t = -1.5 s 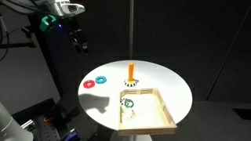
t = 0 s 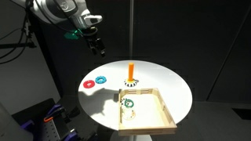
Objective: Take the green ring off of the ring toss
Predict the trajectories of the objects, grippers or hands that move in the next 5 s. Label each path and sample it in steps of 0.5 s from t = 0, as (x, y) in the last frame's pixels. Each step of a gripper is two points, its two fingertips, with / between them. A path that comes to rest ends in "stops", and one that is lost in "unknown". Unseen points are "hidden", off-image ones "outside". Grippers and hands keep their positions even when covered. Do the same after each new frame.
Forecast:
gripper: (104, 57)/(96, 55) (109, 65)/(102, 61) (109, 65)/(102, 61) (114, 67)/(109, 62) (121, 74)/(116, 68) (126, 78)/(120, 73) (129, 82)/(123, 77) (131, 83)/(125, 79) (132, 83)/(126, 79) stops

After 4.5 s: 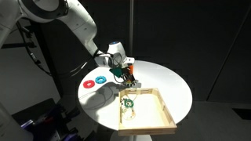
lime green ring: (131, 81) (131, 81) (131, 81) (131, 81) (131, 81) (132, 80) (135, 75) (136, 67) (137, 61) (138, 61) (138, 71)
orange ring toss peg with striped base: (131, 76) (131, 76) (131, 76) (131, 76) (131, 76) (133, 76) (134, 76) stops
gripper: (133, 84)/(128, 79) (133, 83)/(128, 79) (133, 83)/(128, 78) (133, 83)/(128, 78) (133, 84)/(128, 79) (134, 82)/(130, 78) (137, 77)/(133, 73) (138, 69)/(134, 65) (139, 63)/(135, 59) (140, 62)/(136, 59) (141, 71)/(138, 67)

